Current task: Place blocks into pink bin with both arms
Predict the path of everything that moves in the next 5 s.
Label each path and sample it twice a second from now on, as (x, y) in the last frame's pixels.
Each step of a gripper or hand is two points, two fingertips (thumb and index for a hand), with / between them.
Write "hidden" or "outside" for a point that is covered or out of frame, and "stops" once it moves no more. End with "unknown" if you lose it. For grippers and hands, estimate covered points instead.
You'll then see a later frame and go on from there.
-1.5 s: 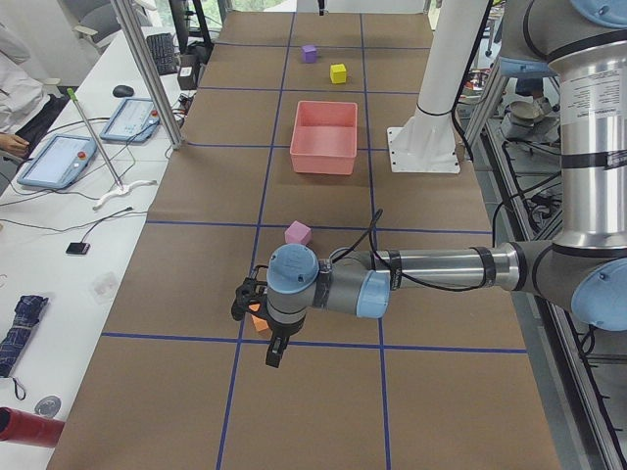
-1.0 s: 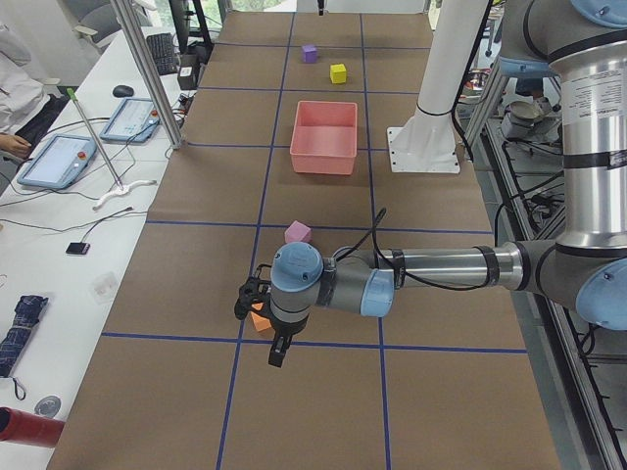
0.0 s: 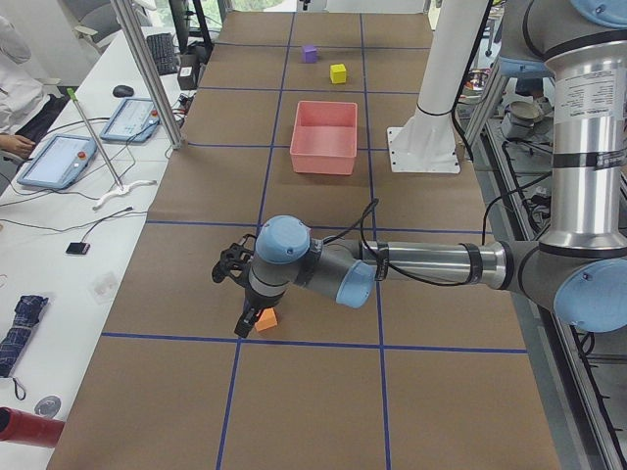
orange block: (264, 316) (264, 316) (264, 316) (264, 316) (264, 316) (264, 316) (266, 316) (268, 314) (260, 289) (265, 234) (271, 180)
hand on the right: outside outside (2, 32)/(1, 23) (24, 45)/(27, 36) (53, 61)/(61, 54) (72, 72)/(84, 66) outside outside outside outside outside
robot's left gripper: (244, 330)/(264, 299) (238, 317)/(261, 291) (244, 314)/(269, 294) (252, 314)/(278, 297) (250, 317)/(277, 302) (249, 320)/(276, 306) (252, 320)/(279, 306) (256, 319)/(280, 306) (251, 294)/(267, 284) (248, 238)/(260, 225) (269, 177)/(276, 163)

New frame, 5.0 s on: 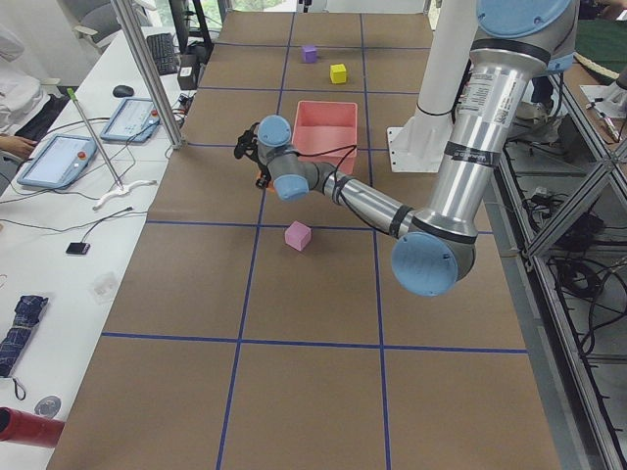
orange block: (270, 181) (287, 167) (304, 153) (316, 142) stops
pink block: (298, 235) (298, 235) (298, 235) (298, 235) (298, 235) (298, 235) (298, 235) (298, 235) (298, 235) (299, 235) (304, 222)
robot's left gripper: (267, 180)/(275, 166) (300, 140)/(305, 128) (314, 135)/(320, 118) (308, 157)/(320, 141) (290, 196)/(305, 180) (284, 223)/(297, 206) (281, 237)/(294, 219) (282, 240)/(295, 222) (286, 240)/(297, 220) (287, 246)/(297, 226) (291, 239)/(298, 224)

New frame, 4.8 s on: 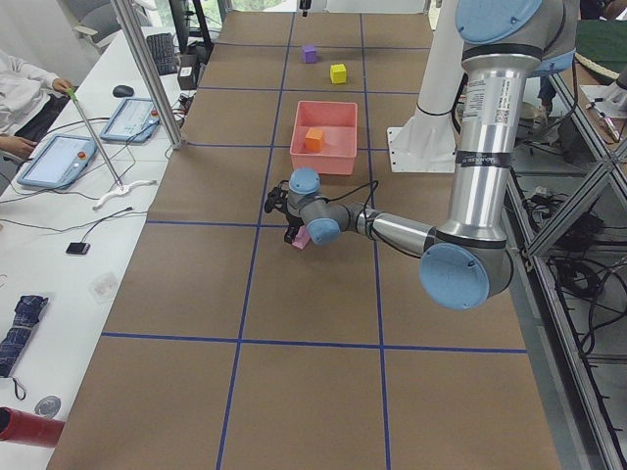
pink block: (300, 235) (312, 196) (325, 156) (338, 117) (338, 122) (337, 129) stops
robot's left gripper: (289, 243)/(299, 224) (294, 221)/(301, 208) (304, 166)/(309, 153) (328, 126)/(330, 114) (334, 121)/(337, 104) (330, 122)/(335, 104) (329, 123)/(334, 105) (330, 125)/(334, 107) (330, 127)/(334, 109) (321, 133)/(328, 116) (289, 164)/(303, 147)
robot's right gripper: (305, 18)/(302, 11) (305, 18)/(302, 11) (303, 19)/(301, 13) (304, 29)/(302, 23) (316, 40)/(313, 34) (326, 53)/(325, 46) (336, 69)/(335, 60) (338, 74)/(335, 64) (338, 77)/(335, 68) stops

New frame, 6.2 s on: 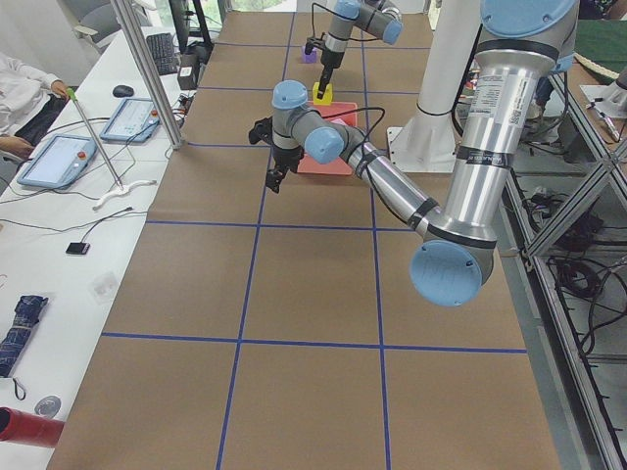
yellow block: (322, 94) hidden (341, 155) stops
hand on the right: (64, 96)/(70, 96) (64, 96)/(70, 96) (64, 96)/(70, 96) outside outside outside outside (16, 5)/(8, 0) (27, 6)/(17, 1) (39, 8)/(28, 2) (42, 8)/(32, 1)
robot's right gripper: (319, 105)/(323, 99) (319, 111)/(328, 100) (304, 88)/(310, 74) (289, 66)/(289, 53) (295, 47)/(292, 36) (308, 46)/(303, 37) (309, 50)/(305, 42) (310, 54)/(306, 45) (314, 58)/(310, 49) (308, 58)/(305, 52) (293, 59)/(292, 55)

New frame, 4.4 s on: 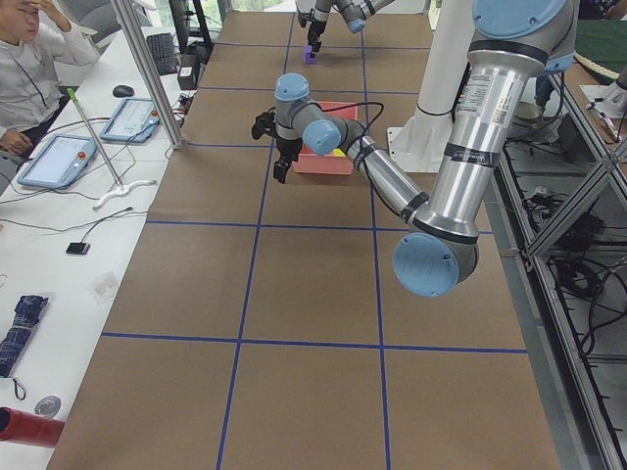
purple block: (309, 54) (299, 57) (291, 61) hidden hidden hidden hidden (309, 126) stops
robot's left gripper: (282, 182)/(294, 162) (282, 183)/(294, 163) (282, 184)/(294, 164) (282, 184)/(294, 165) (282, 185)/(295, 165) (284, 190)/(296, 170) (284, 218)/(294, 197) (272, 247)/(286, 225) (270, 311)/(286, 282) (284, 344)/(296, 309) (298, 341)/(309, 305)
robot's right gripper: (310, 58)/(307, 52) (295, 58)/(294, 54) (293, 66)/(295, 62) (307, 92)/(311, 86) (309, 95)/(316, 82) (294, 73)/(296, 59) (289, 45)/(288, 34) (298, 19)/(294, 9) (315, 6)/outside (317, 5)/outside (313, 9)/(311, 0)

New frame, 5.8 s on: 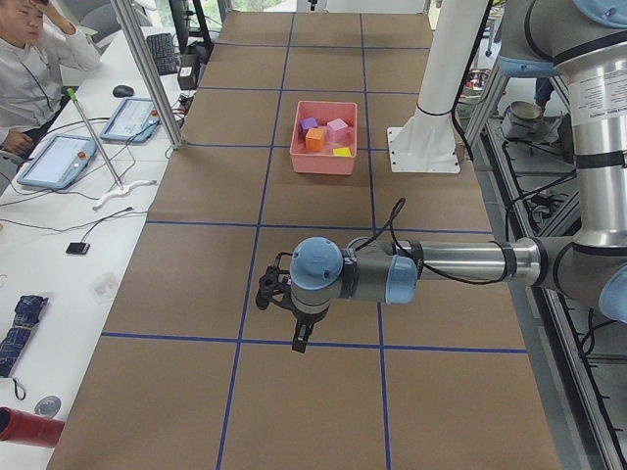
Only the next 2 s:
robot's right gripper: (313, 12)/(311, 4) (316, 13)/(314, 5) (325, 16)/(323, 9) stops

